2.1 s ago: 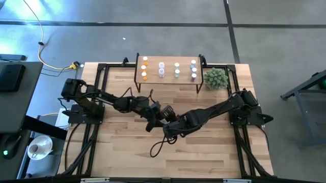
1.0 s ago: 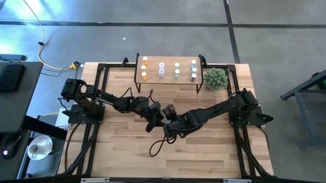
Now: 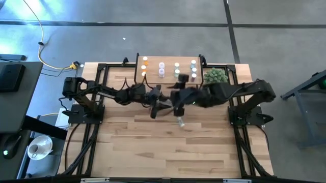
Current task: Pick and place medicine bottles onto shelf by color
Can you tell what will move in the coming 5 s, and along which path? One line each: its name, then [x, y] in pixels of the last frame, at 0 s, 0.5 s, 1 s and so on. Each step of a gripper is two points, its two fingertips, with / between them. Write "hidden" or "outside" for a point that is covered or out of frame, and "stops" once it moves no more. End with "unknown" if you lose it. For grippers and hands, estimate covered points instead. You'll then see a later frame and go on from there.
purple medicine bottle: [169, 104] [170, 106] [171, 106] [171, 106] [172, 103] [171, 104] [171, 104] [171, 101] [169, 85] [166, 71] [162, 80]
robot's left gripper: [172, 102]/[171, 107] [173, 103]/[172, 108] [173, 106]/[173, 111] [174, 105]/[173, 111] [174, 102]/[174, 108] [174, 102]/[174, 107] [174, 101]/[174, 108] [165, 99]/[165, 107] [160, 101]/[159, 109] [155, 100]/[154, 107] [147, 93]/[149, 100]
robot's right gripper: [166, 97]/[167, 89] [167, 91]/[169, 84] [171, 97]/[174, 91] [171, 103]/[173, 97] [172, 105]/[174, 99] [171, 104]/[173, 100] [172, 104]/[173, 100] [174, 101]/[175, 97] [169, 84]/[171, 81] [165, 69]/[168, 66] [162, 83]/[164, 79]

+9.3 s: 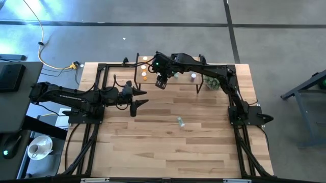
robot's right gripper: [159, 79]/[162, 74] [161, 77]/[163, 72] [160, 77]/[163, 72] [168, 94]/[169, 88] [178, 111]/[178, 105] [192, 121]/[191, 115] [204, 125]/[203, 119] [197, 123]/[197, 117] [180, 121]/[183, 116] stops

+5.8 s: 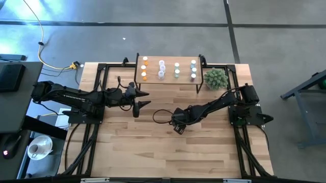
green medicine bottle: hidden hidden hidden [172, 123] [173, 116] [174, 114] [174, 115] [174, 117] [174, 117] [174, 116] [174, 114]
robot's left gripper: [149, 95]/[151, 101] [149, 95]/[151, 101] [150, 99]/[151, 106] [156, 107]/[156, 112] [158, 109]/[157, 114] [161, 111]/[160, 117] [171, 115]/[170, 121] [172, 116]/[172, 122] [172, 118]/[172, 122] [172, 119]/[172, 121] [172, 116]/[172, 118]
robot's right gripper: [180, 123]/[183, 118] [180, 122]/[181, 120] [173, 124]/[174, 121] [171, 125]/[170, 122] [172, 116]/[170, 116] [172, 114]/[170, 114] [172, 114]/[170, 114] [173, 117]/[170, 118] stops

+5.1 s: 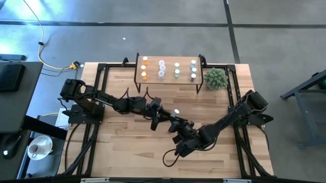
green medicine bottle: [174, 114] [174, 109] [175, 105] [174, 106] [174, 106] [174, 109] [174, 114] stops
robot's left gripper: [173, 115]/[173, 117] [173, 108]/[173, 111] [173, 107]/[173, 109] [173, 107]/[173, 109] [173, 107]/[173, 110] [173, 111]/[173, 114] [174, 114]/[173, 117] [174, 114]/[174, 117] [174, 114]/[174, 117] [174, 113]/[174, 117] [173, 109]/[173, 117]
robot's right gripper: [173, 117]/[169, 117] [173, 117]/[169, 116] [175, 111]/[173, 109] [177, 97]/[177, 94] [188, 96]/[191, 89] [182, 110]/[182, 103] [177, 118]/[175, 110] [176, 118]/[175, 111] [176, 116]/[175, 110] stops

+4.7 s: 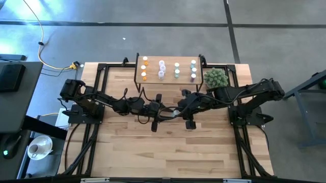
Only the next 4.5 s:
robot's left gripper: [174, 112]/[174, 117] [171, 108]/[170, 116] [164, 107]/[164, 115] [164, 105]/[163, 113] stops
robot's right gripper: [175, 116]/[175, 111] [175, 115]/[175, 110] [175, 92]/[176, 87] [182, 64]/[184, 61] [177, 78]/[179, 75] [177, 80]/[179, 77] [179, 92]/[180, 88] [175, 86]/[176, 82] [175, 80]/[177, 77] [176, 78]/[178, 76]

